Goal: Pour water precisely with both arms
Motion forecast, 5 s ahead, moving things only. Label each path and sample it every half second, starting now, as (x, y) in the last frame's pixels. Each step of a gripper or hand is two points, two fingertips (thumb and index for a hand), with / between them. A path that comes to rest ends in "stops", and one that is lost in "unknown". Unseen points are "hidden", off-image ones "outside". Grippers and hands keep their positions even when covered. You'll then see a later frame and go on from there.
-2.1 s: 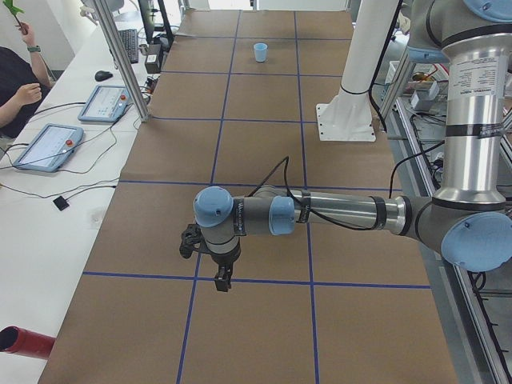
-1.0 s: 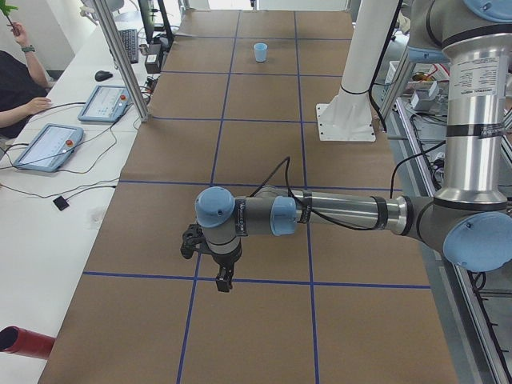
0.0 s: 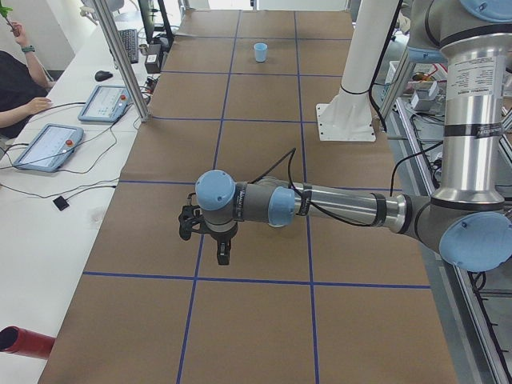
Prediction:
pale green bowl: (274, 216) (274, 216) (274, 216) (274, 216) (274, 216) (273, 215) (272, 207) (262, 179) (243, 137) (237, 123) (233, 113)
robot's left gripper: (228, 256)/(230, 228) (254, 242)/(253, 217) (269, 236)/(270, 212) (275, 232)/(277, 210) (275, 231)/(277, 210) (274, 230)/(275, 217) (275, 222)/(275, 221) (269, 192)/(269, 191) (247, 142)/(247, 141) (242, 115)/(241, 115) (239, 120)/(239, 119)

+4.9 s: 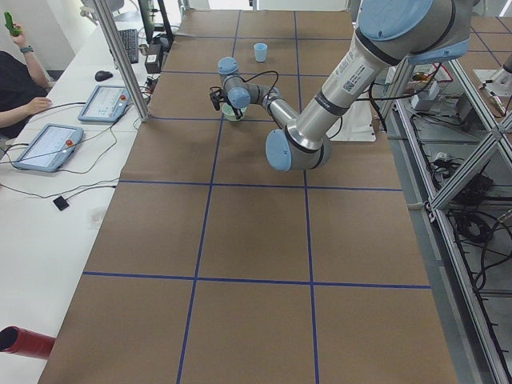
robot's left gripper: (239, 118)/(239, 117) (240, 121)/(239, 120) (238, 116)/(234, 104) (237, 117)/(231, 103) (239, 124)/(233, 109) (240, 131)/(235, 116) (241, 133)/(236, 118) (242, 136)/(236, 121) (243, 140)/(237, 125) stops
robot's right gripper: (252, 7)/(253, 1) (251, 6)/outside outside (259, 0)/outside (266, 16)/(270, 10) (271, 35)/(276, 28) (274, 49)/(279, 41) (269, 52)/(273, 43) (268, 55)/(271, 46) stops

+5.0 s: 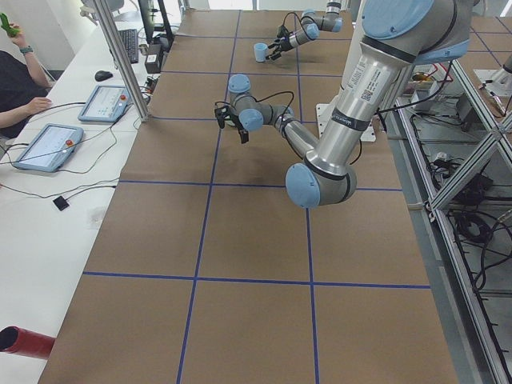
light blue cup: (260, 52) (260, 52) (260, 52) (260, 52) (260, 52) (260, 52) (260, 52) (258, 51) (251, 48) (243, 50) (234, 53)
green-handled reacher tool: (30, 46) (29, 46) (28, 46) (24, 45) (23, 44) (24, 42) (25, 40) (27, 38) (30, 36) (33, 35) (35, 34)
hand on the left: (17, 29)/(10, 29) (17, 29)/(10, 29) (17, 30)/(9, 30) (16, 32)/(7, 33) (16, 34)/(7, 34) (18, 34)/(10, 34) (20, 34)/(12, 34) (23, 34)/(15, 33) (28, 33)/(21, 33) (31, 33)/(24, 33) (32, 34)/(25, 33)
robot's left gripper: (243, 143)/(238, 127) (244, 143)/(238, 128) (244, 143)/(238, 128) (244, 144)/(238, 129) (244, 144)/(238, 129) (244, 143)/(238, 128) (244, 143)/(238, 128) (244, 143)/(238, 128) (244, 142)/(239, 127) (241, 138)/(236, 122) (229, 151)/(228, 134)
robot's right gripper: (267, 58)/(269, 48) (266, 61)/(268, 51) (264, 59)/(266, 49) (261, 57)/(263, 47) (260, 57)/(263, 47) (259, 57)/(262, 47) (258, 56)/(261, 46) (256, 57)/(259, 48) (252, 55)/(254, 48) (244, 53)/(245, 46) (233, 59)/(231, 52)

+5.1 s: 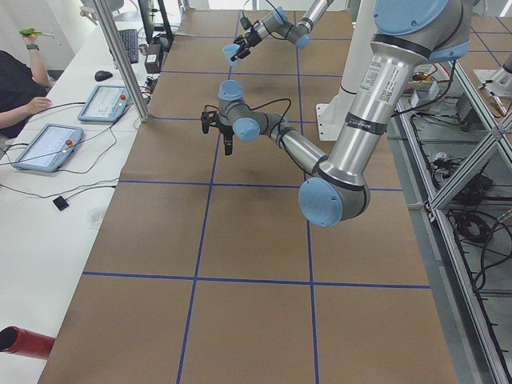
light blue cup: (231, 54) (229, 69) (233, 79) (237, 89) (238, 90) (238, 91) (239, 92) (239, 91) (238, 90) (236, 81) (232, 68)
robot's left gripper: (225, 158)/(225, 141) (215, 177)/(217, 159) (212, 182)/(214, 164) (209, 185)/(212, 166) stops
robot's right gripper: (232, 63)/(229, 56) (231, 76)/(226, 67) (236, 89)/(229, 80) (243, 98)/(235, 89) (245, 97)/(236, 87) (245, 97)/(237, 87) (248, 95)/(239, 85) (246, 94)/(237, 84) stops

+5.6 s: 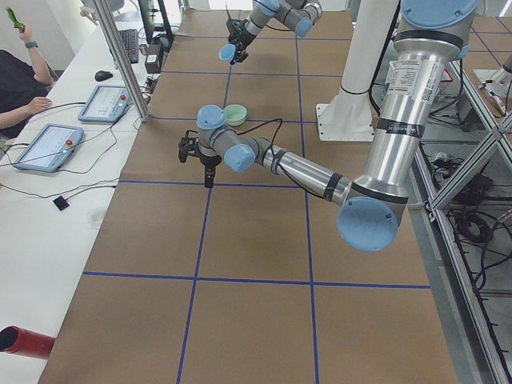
light blue cup: (229, 54) (233, 46) (236, 39) (239, 33) (240, 36) (240, 38) (241, 39) stops
robot's right gripper: (233, 68)/(228, 56) (238, 47)/(236, 38) (239, 38)/(240, 29) (238, 39)/(241, 32) (238, 42)/(240, 35) (239, 44)/(240, 37) (239, 44)/(241, 37) (240, 45)/(242, 38) (240, 45)/(242, 38) (241, 45)/(243, 35) (244, 40)/(245, 30)

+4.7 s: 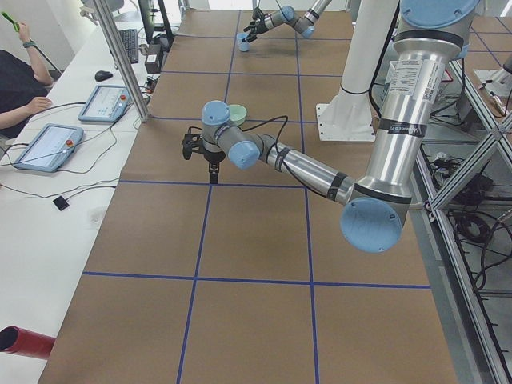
pale green bowl: (234, 115) (234, 115) (234, 115) (234, 115) (234, 115) (234, 115) (234, 114) (230, 110) (230, 113) (242, 148) (255, 182)
hand on the left: (22, 26)/(17, 26) (22, 27)/(17, 28) (22, 28)/(17, 29) (24, 28)/(19, 28) (26, 28)/(21, 27) (29, 28)/(23, 28) (32, 28)/(25, 28) (29, 30)/(23, 29) (27, 31)/(21, 30) stops
robot's left gripper: (214, 183)/(215, 163) (213, 182)/(215, 162) (216, 162)/(215, 143) (222, 135)/(220, 118) (233, 126)/(230, 111) (238, 125)/(235, 111) (238, 128)/(236, 118) (236, 122)/(236, 122) (232, 119)/(232, 119) (239, 156)/(239, 155) (257, 198)/(257, 198)
robot's right gripper: (242, 43)/(244, 33) (244, 38)/(245, 28) (235, 28)/(235, 18) (226, 14)/(225, 4) (233, 12)/(232, 3) (236, 15)/(236, 7) stops

